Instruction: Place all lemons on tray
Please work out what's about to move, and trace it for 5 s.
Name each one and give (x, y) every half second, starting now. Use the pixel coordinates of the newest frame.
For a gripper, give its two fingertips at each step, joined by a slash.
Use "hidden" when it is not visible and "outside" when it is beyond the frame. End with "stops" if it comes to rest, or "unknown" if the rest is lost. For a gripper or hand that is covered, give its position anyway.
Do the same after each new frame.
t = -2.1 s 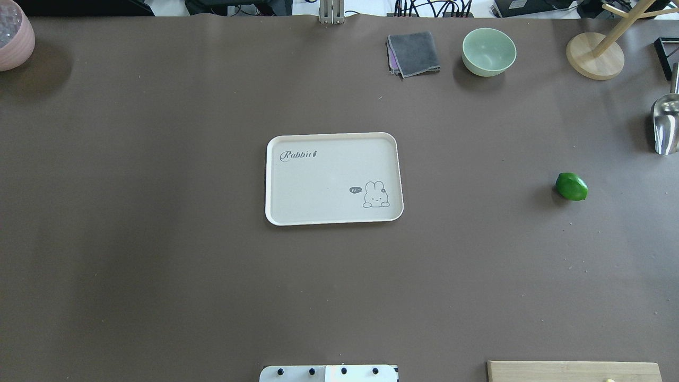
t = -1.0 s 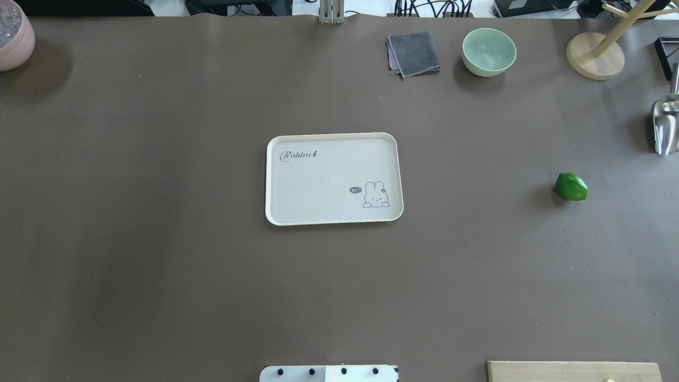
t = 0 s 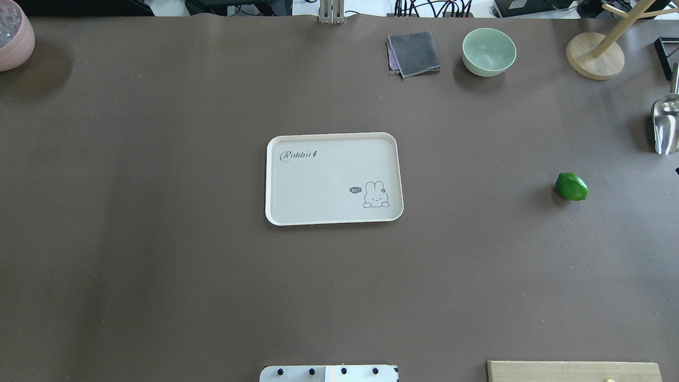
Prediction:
green lime-like lemon: (572, 187) (572, 187) (572, 187) (572, 187) (572, 187) (569, 188) (563, 190) (493, 179) (405, 187) (398, 186) (392, 184)
robot's right gripper: outside outside (661, 176)/outside (579, 183)/(611, 169) (564, 187)/(592, 172) (557, 196)/(582, 180) (550, 193)/(568, 184) (475, 178)/(498, 176) (389, 185)/(414, 187) (372, 178)/(407, 181) (394, 161)/(433, 166)

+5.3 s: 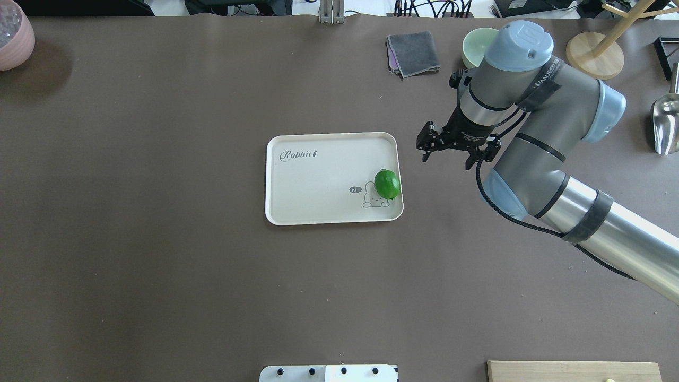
robot's right gripper: (425, 159)/(464, 166) (450, 164)/(491, 169) (455, 164)/(496, 168) (459, 165)/(500, 169) (462, 165)/(504, 170) (472, 169)/(514, 173) stops

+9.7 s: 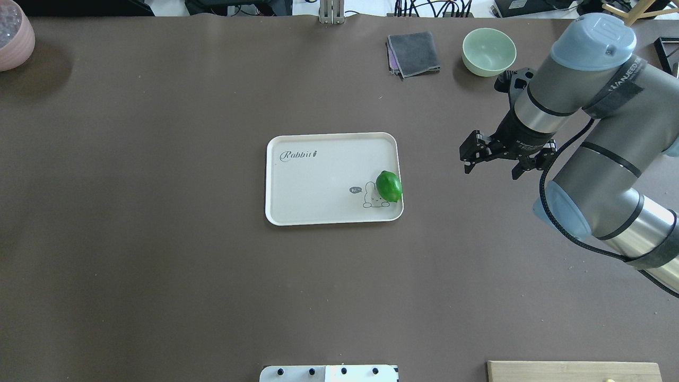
yellow lemon: hidden hidden hidden hidden (282, 167) (290, 150) (293, 148) (284, 152) (293, 148) stops
robot's left gripper: outside outside (51, 126)/(79, 122) (208, 162)/(236, 160) (280, 166)/(306, 161) (267, 136)/(299, 126) (228, 108)/(266, 93) (118, 86)/(159, 80) outside/(25, 104) outside outside
robot's right gripper: (468, 170)/(511, 175) (483, 152)/(527, 158) (543, 127)/(590, 127) (603, 122)/(651, 117) (615, 127)/(663, 121) (616, 128)/(663, 123) (615, 129)/(662, 123) (616, 130)/(664, 125) (658, 145)/outside outside outside

